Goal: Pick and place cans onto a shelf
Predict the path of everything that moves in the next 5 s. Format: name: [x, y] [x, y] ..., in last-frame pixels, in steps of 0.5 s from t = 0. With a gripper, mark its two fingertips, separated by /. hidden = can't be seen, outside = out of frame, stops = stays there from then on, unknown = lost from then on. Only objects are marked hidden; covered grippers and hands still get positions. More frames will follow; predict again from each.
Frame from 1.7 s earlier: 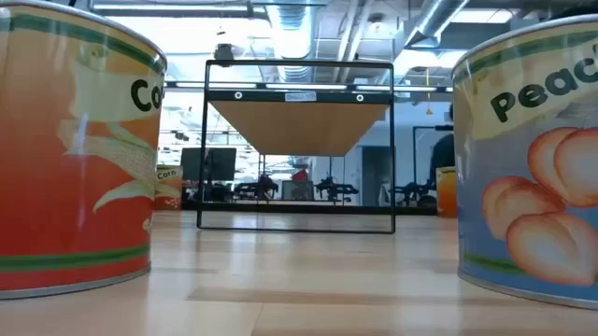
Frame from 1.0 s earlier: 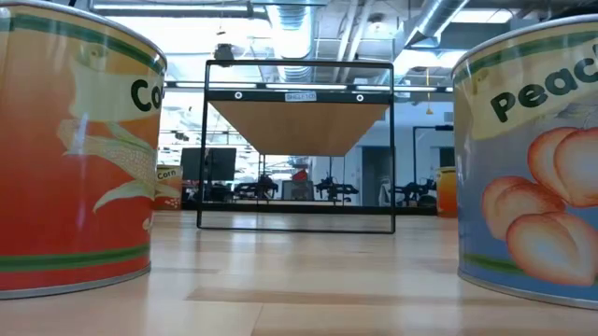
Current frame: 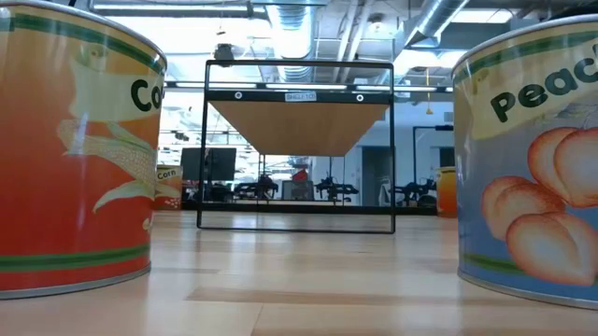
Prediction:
small blue can with red picture: hidden hidden hidden hidden hidden hidden hidden [182, 95] [255, 83] hidden hidden
robot's left gripper: [162, 95]/[162, 95] [162, 95]/[162, 95] [171, 52]/[171, 52] [171, 56]/[171, 56] [107, 127]/[106, 127] [111, 155]/[109, 157] [111, 148]/[111, 148] [177, 62]/[177, 62] [249, 66]/[249, 66] [266, 103]/[266, 103] [273, 101]/[273, 101]

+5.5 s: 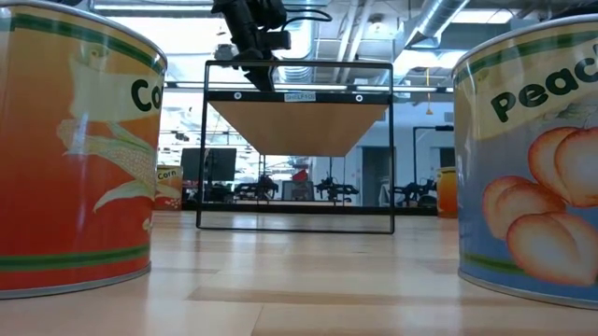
robot's left gripper: [273, 100]/[273, 100] [276, 92]/[275, 92] [275, 61]/[275, 61] [260, 53]/[260, 53] [222, 26]/[222, 26] [220, 27]/[220, 27] [220, 30]/[220, 30] [221, 30]/[221, 30] [221, 35]/[221, 35] stops
robot's right gripper: [456, 107]/[455, 108] [456, 107]/[455, 108] [456, 107]/[455, 108] [456, 107]/[455, 108] [456, 107]/[455, 108] [455, 105]/[455, 107] [454, 83]/[454, 84] [443, 132]/[444, 132] [441, 158]/[447, 157] [438, 168]/[448, 166] [452, 150]/[456, 150]

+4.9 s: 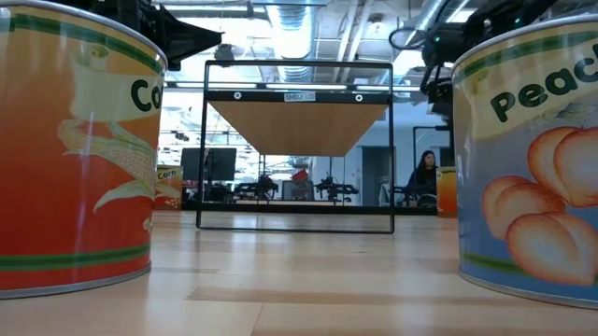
small blue can with red picture: hidden hidden hidden hidden hidden hidden hidden [393, 85] [336, 88] hidden hidden
robot's right gripper: [451, 158]/[457, 157] [470, 108]/[470, 109] outside outside outside outside [537, 27]/[537, 27] [388, 54]/[388, 54] [330, 76]/[330, 76] [325, 99]/[325, 99] [323, 101]/[323, 101]

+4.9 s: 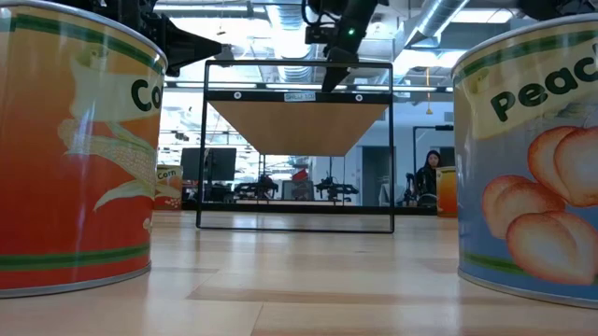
robot's right gripper: [322, 100]/[322, 100] [321, 101]/[321, 100] [317, 95]/[317, 94] [342, 114]/[342, 114] [331, 114]/[331, 114] [330, 92]/[330, 92] [359, 93]/[359, 93] [444, 137]/[446, 137] [446, 170]/[451, 166] [445, 178]/[447, 175] [464, 152]/[464, 152]

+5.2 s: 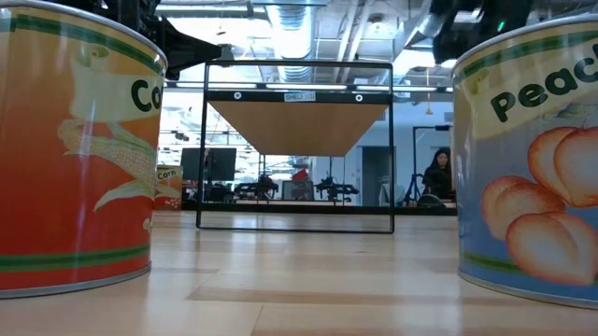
orange and yellow can: hidden [399, 25] [352, 44] [333, 90] [326, 107] [323, 110] stops
robot's right gripper: [468, 125]/[468, 125] [436, 1]/[436, 1] [355, 6]/[355, 6] [327, 71]/[327, 71] [320, 84]/[320, 84] [319, 86]/[319, 86] [314, 86]/[315, 86] [337, 85]/[337, 85] [340, 104]/[340, 104] [344, 102]/[344, 102] [352, 80]/[352, 80]

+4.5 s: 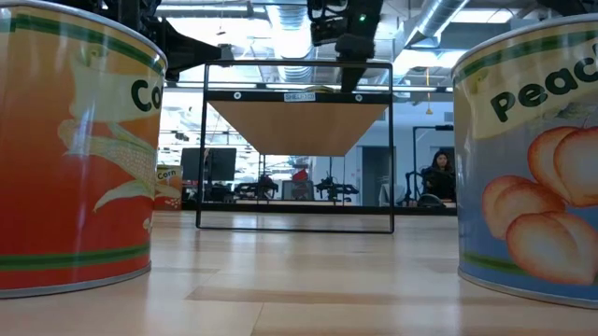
robot's left gripper: [221, 52]/[221, 52] [221, 56]/[221, 56] [221, 54]/[221, 54] [220, 58]/[220, 58] [220, 54]/[220, 54] [210, 40]/[210, 40] outside outside outside outside outside
robot's right gripper: [344, 102]/[344, 102] [352, 80]/[352, 80] [368, 68]/[368, 69] [360, 93]/[361, 94] [352, 88]/[352, 88] [387, 78]/[387, 78] [390, 77]/[390, 77] [390, 80]/[390, 80] [391, 85]/[391, 85] stops

